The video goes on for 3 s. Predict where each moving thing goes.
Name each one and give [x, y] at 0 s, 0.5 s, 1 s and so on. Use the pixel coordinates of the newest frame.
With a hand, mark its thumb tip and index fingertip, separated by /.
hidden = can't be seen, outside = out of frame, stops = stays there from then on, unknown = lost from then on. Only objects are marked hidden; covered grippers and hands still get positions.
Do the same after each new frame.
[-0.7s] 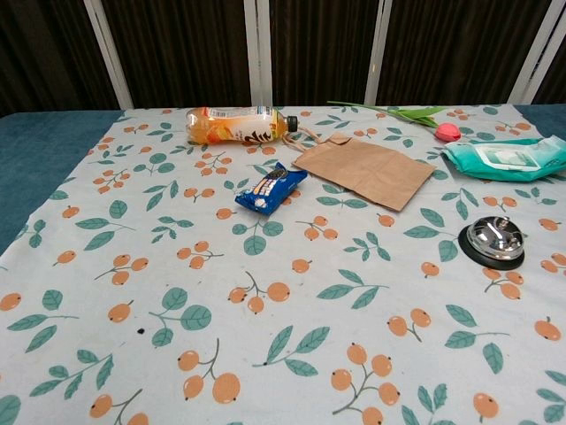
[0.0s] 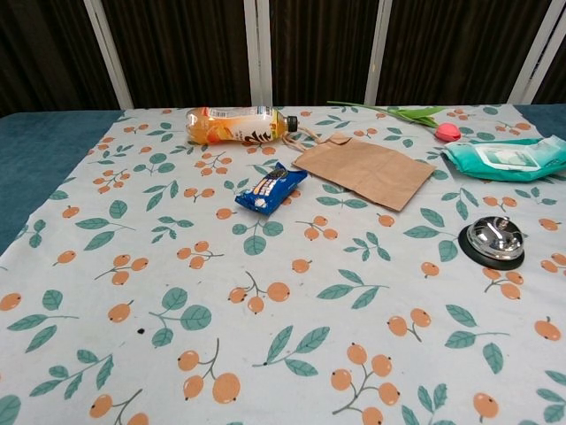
robot hand: outside outside [523, 175]/[471, 126] [480, 205]/[439, 163] [453, 228]/[414, 188] [455, 189]/[417, 145] outside

